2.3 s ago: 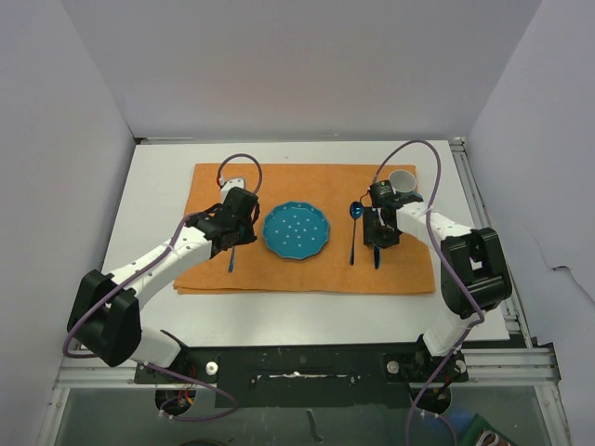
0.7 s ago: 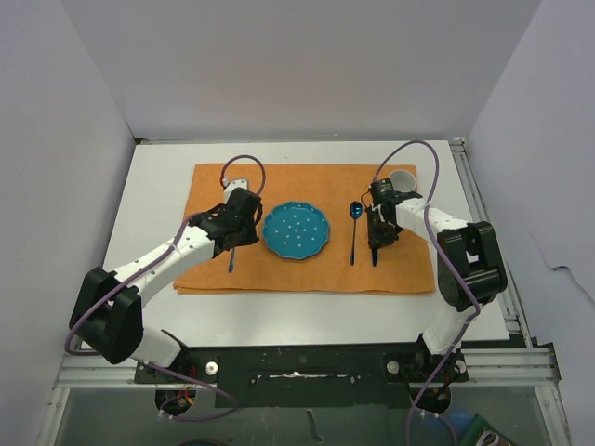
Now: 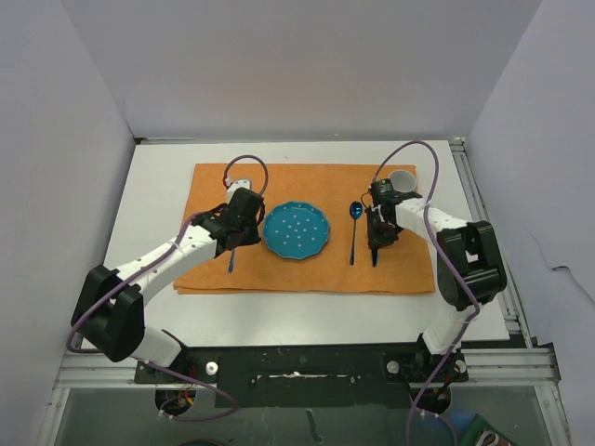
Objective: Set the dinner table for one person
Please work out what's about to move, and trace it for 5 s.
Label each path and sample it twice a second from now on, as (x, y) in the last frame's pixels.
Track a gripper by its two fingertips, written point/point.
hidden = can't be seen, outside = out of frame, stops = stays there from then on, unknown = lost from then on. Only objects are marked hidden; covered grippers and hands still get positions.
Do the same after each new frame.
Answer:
blue knife: (374, 235) (374, 231) (373, 230) (372, 236) (373, 237) (371, 235) (369, 232) (368, 231) (365, 231) stops
robot's right gripper: (371, 247)/(376, 247) (372, 241)/(377, 241) (371, 241)/(376, 241) (364, 242)/(376, 242) (367, 243)/(378, 242) (372, 249)/(379, 249) (371, 249)/(377, 249) (367, 240)/(373, 241) (366, 241)/(371, 241) (358, 243)/(363, 244) (361, 244)/(367, 244)

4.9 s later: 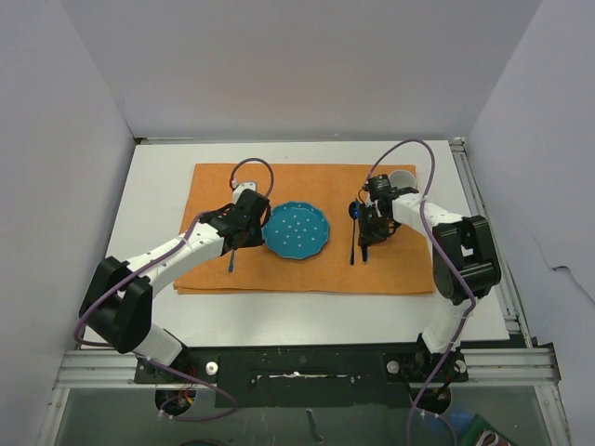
robot's right gripper: (361, 244)/(367, 244) (361, 245)/(367, 246) (363, 248)/(368, 249) (352, 250)/(369, 250) (362, 230)/(370, 230) (364, 231)/(366, 231) (357, 231)/(363, 231) (354, 238)/(365, 238) (358, 240)/(368, 240) (362, 237)/(364, 237) (362, 237)/(368, 237)

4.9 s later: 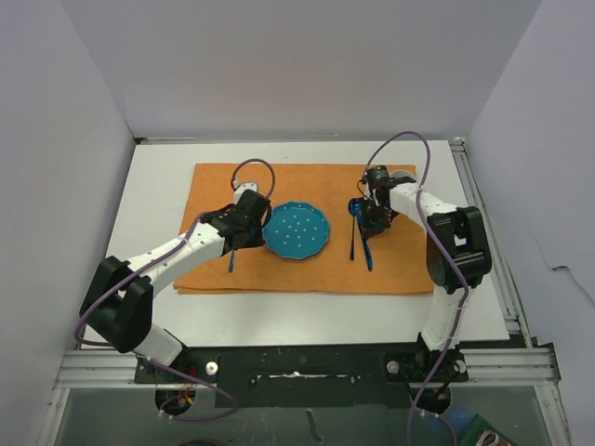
blue knife: (363, 240) (364, 240) (365, 240) (365, 240) (365, 240) (366, 241) (367, 242) (367, 243) (369, 240) (365, 224) (362, 226)
robot's right gripper: (364, 237)/(366, 237) (361, 237)/(371, 237) (362, 238)/(369, 238) (363, 238)/(369, 238) (365, 237)/(369, 237) (363, 241)/(374, 240) (365, 243)/(368, 243) (365, 244)/(369, 244) (367, 240)/(372, 239) (364, 225)/(368, 225) (360, 227)/(364, 228)

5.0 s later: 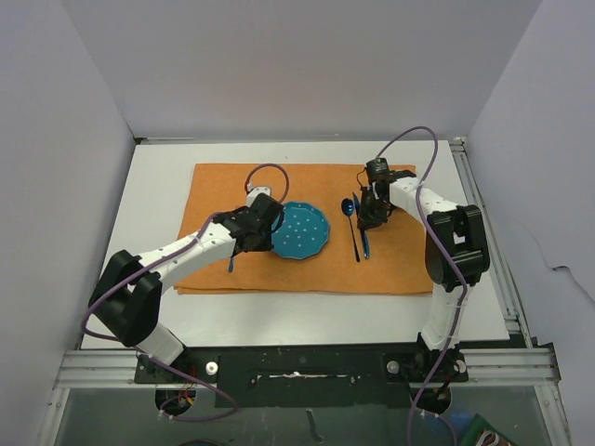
robot's right gripper: (360, 227)/(364, 228) (354, 227)/(369, 230) (352, 239)/(367, 240) (351, 247)/(366, 247) (344, 251)/(358, 250) (349, 252)/(363, 252) (357, 241)/(372, 241) (348, 218)/(362, 217) (327, 215)/(348, 212) (329, 217)/(348, 215) (334, 218)/(353, 215)

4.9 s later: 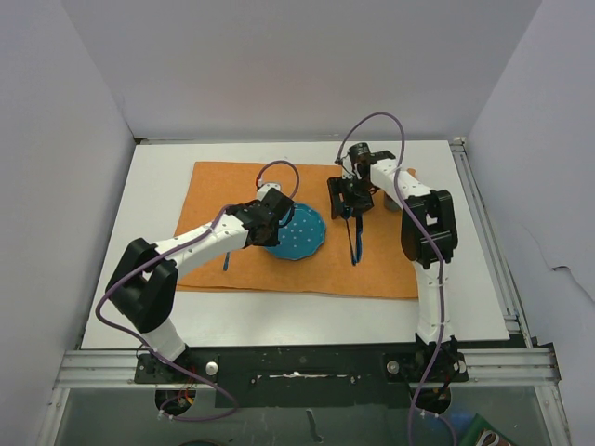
robot's left gripper: (262, 239)/(268, 240) (264, 240)/(270, 241) (266, 241)/(271, 242) (266, 241)/(271, 242) (267, 241)/(273, 241) (269, 240)/(275, 241) (269, 240)/(275, 241) (269, 240)/(275, 241) (259, 234)/(265, 235) (243, 227)/(249, 228) (244, 233)/(249, 233)
robot's right gripper: (334, 217)/(353, 215) (337, 219)/(358, 216) (336, 240)/(357, 237) (333, 243)/(353, 240) (332, 247)/(353, 244) (331, 250)/(352, 246) (328, 253)/(349, 249) (326, 258)/(348, 254) (325, 242)/(347, 237) (337, 246)/(356, 242) (372, 271)/(374, 271)

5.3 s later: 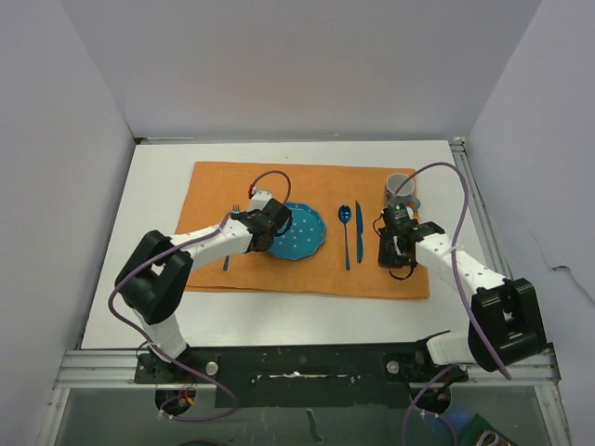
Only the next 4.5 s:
robot's left gripper: (245, 242)/(247, 242) (246, 253)/(248, 253) (250, 256)/(252, 256) (256, 261)/(257, 261) (256, 263)/(258, 263) (259, 252)/(261, 252) (263, 238)/(265, 238) stops
robot's right gripper: (382, 266)/(384, 266) (378, 260)/(380, 260) (379, 250)/(381, 251) (384, 244)/(386, 244) (385, 244)/(388, 244) (378, 232)/(384, 232) (348, 251)/(356, 251) (347, 256)/(355, 255) (347, 255)/(357, 254) (351, 257)/(361, 257)

